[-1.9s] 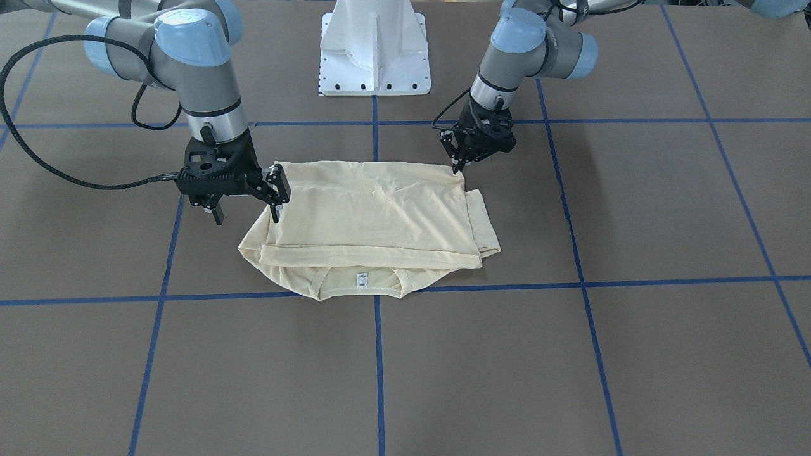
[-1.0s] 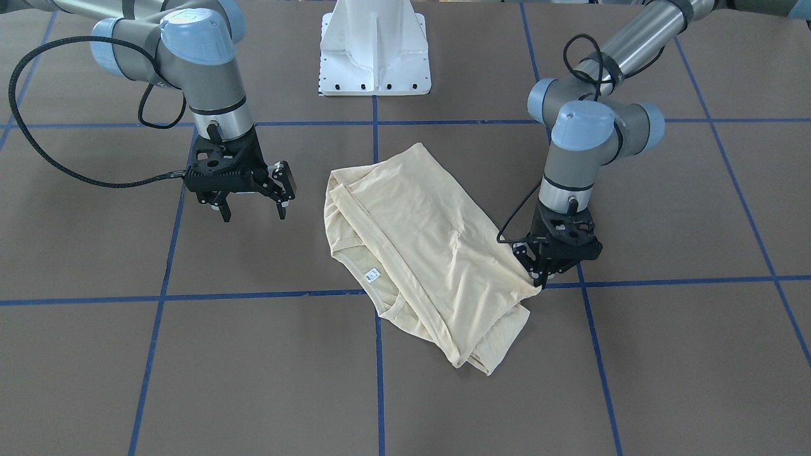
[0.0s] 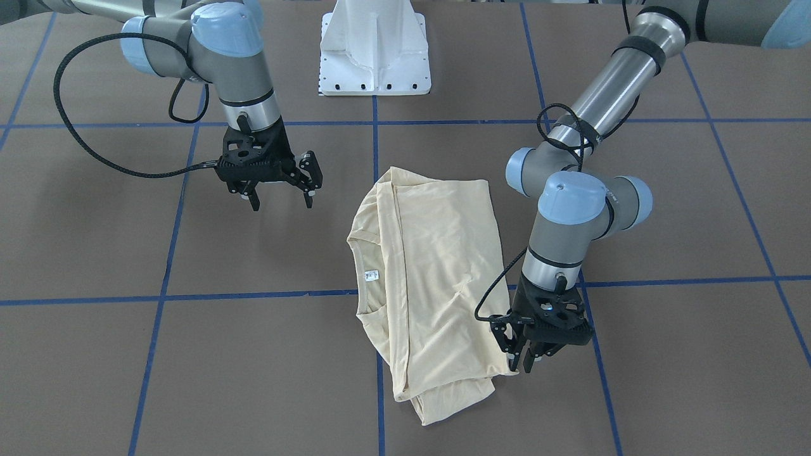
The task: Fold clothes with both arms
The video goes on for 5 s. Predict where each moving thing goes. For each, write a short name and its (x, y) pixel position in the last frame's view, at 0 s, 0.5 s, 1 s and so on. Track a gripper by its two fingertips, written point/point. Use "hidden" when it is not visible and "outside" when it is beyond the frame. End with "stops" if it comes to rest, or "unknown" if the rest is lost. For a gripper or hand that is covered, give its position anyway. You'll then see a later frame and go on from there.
cream T-shirt: (433, 290) (433, 290) (433, 290) (433, 290) (429, 287) (418, 280) (406, 270) (390, 255) stops
robot's left gripper: (520, 370)/(515, 369) (566, 352)/(522, 342) (575, 344)/(526, 334) (573, 343)/(524, 332) stops
robot's right gripper: (307, 207)/(258, 210) (361, 219)/(317, 217) (374, 233)/(345, 231) (368, 237)/(344, 235) (365, 237)/(346, 235) (353, 235)/(352, 235) (326, 208)/(325, 208) (320, 187)/(319, 187) (316, 190)/(316, 190) (309, 194)/(309, 194) (321, 188)/(302, 191)

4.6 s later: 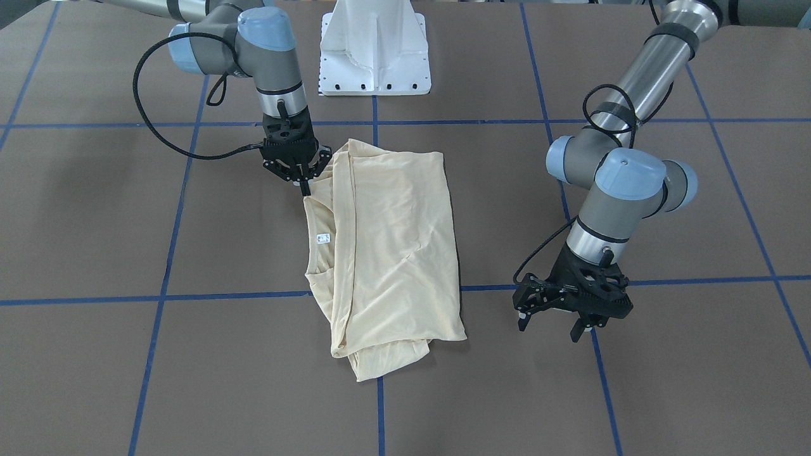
robot's left gripper: (571, 340)/(522, 330) (570, 340)/(521, 329) (569, 339)/(520, 329) (568, 339)/(520, 329) (569, 338)/(520, 329) (568, 338)/(520, 329) (567, 338)/(519, 328) (567, 338)/(519, 328) (566, 338)/(519, 328) (564, 336)/(517, 327) (548, 322)/(501, 311)
robot's right gripper: (309, 194)/(308, 194) (324, 187)/(303, 190) (349, 165)/(307, 170) (349, 153)/(317, 161) (360, 159)/(334, 165) (354, 161)/(333, 167) (343, 164)/(342, 164) (310, 164)/(310, 164) (313, 149)/(297, 150) (324, 164)/(282, 167) (321, 189)/(274, 195)

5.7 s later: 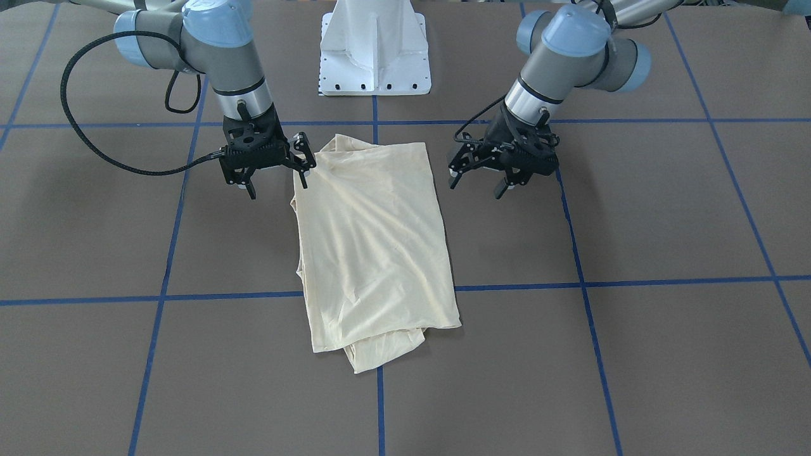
robot's left gripper: (494, 200)/(452, 190) (448, 152)/(412, 147) (433, 141)/(404, 137) (424, 140)/(399, 138) (428, 147)/(403, 147) (427, 148)/(404, 148) (424, 149)/(406, 149) (423, 150)/(407, 151) (412, 148)/(412, 148) stops
robot's right gripper: (305, 188)/(258, 197) (302, 185)/(255, 195) (301, 185)/(254, 194) (301, 184)/(254, 194) (301, 184)/(254, 194) (301, 184)/(254, 194) (301, 184)/(254, 194) (300, 185)/(253, 194) (299, 186)/(254, 192) (320, 178)/(285, 176) (332, 168)/(305, 164)

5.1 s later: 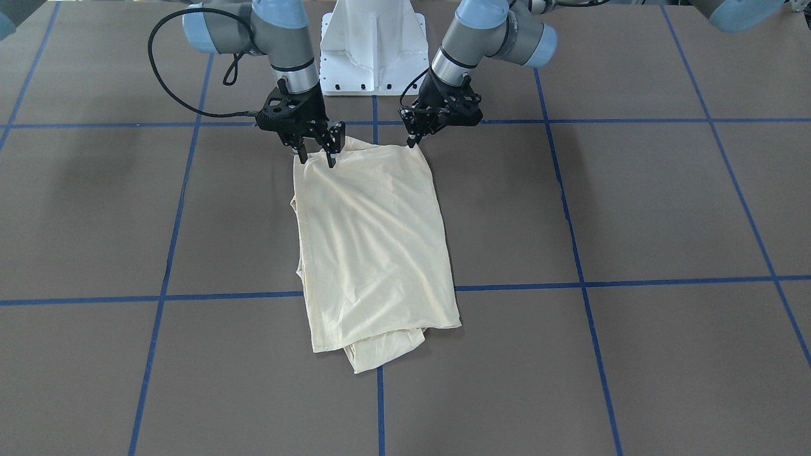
cream T-shirt: (373, 250) (373, 250) (373, 250) (373, 250) (374, 251) (374, 250) (371, 226) (367, 193) (368, 193) (368, 209) (369, 225)
robot's left gripper: (411, 148)/(410, 148) (411, 148)/(410, 148) (411, 148)/(410, 148) (411, 148)/(410, 148) (411, 148)/(410, 148) (409, 146)/(409, 146) (401, 119)/(401, 119) (408, 79)/(407, 79) (413, 113)/(413, 113) (427, 157)/(426, 157) (440, 215)/(439, 215)
robot's right gripper: (333, 166)/(307, 162) (333, 167)/(309, 163) (331, 168)/(310, 165) (336, 171)/(319, 168) (331, 170)/(330, 170) (333, 166)/(331, 166) (335, 138)/(333, 138) (328, 92)/(327, 92) (333, 123)/(332, 123) (332, 171)/(331, 171) (333, 216)/(331, 216)

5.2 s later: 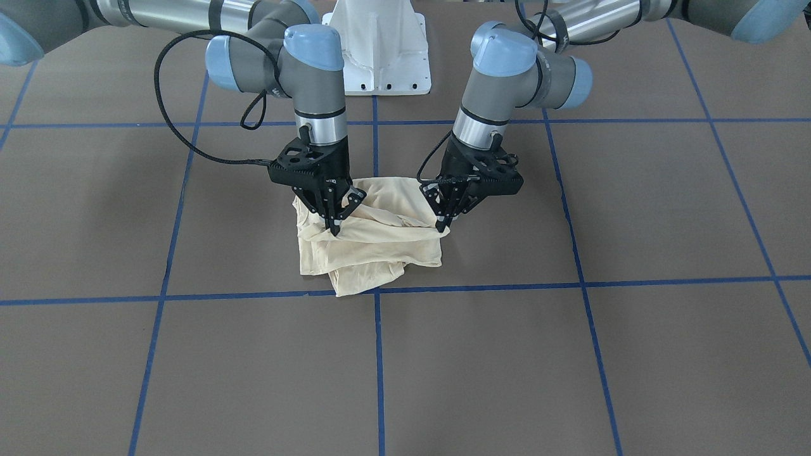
robot's left gripper: (441, 235)/(441, 235) (450, 248)/(444, 248) (484, 246)/(446, 242) (501, 246)/(455, 239) (503, 247)/(456, 239) (503, 247)/(456, 239) (502, 246)/(456, 238) (519, 233)/(472, 223) (607, 177)/(555, 166) (774, 165)/(710, 154) outside
robot's right gripper: (335, 239)/(333, 239) (338, 261)/(330, 259) (370, 245)/(331, 242) (385, 221)/(344, 219) (363, 234)/(357, 233) (357, 287)/(355, 286) (355, 317)/(341, 316) (348, 304)/(302, 303) (222, 231)/(165, 235) (42, 197)/outside outside

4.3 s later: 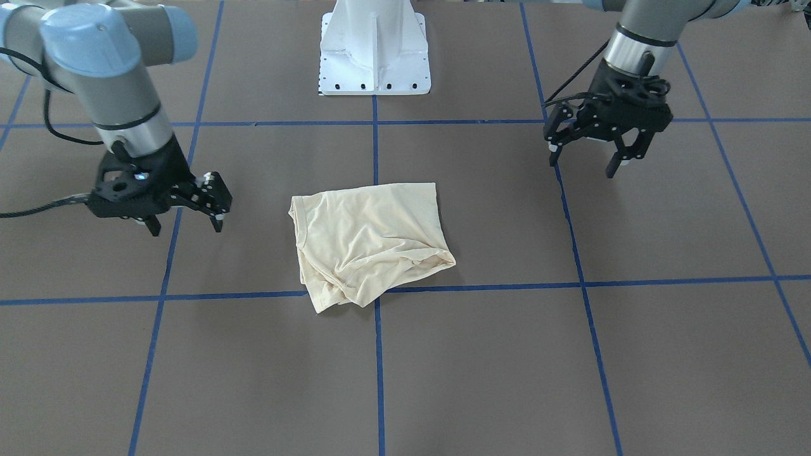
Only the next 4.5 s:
robot's left gripper: (690, 169)/(632, 157) outside/(798, 154) outside outside outside stops
robot's right gripper: (130, 209)/(69, 216) outside outside outside outside stops

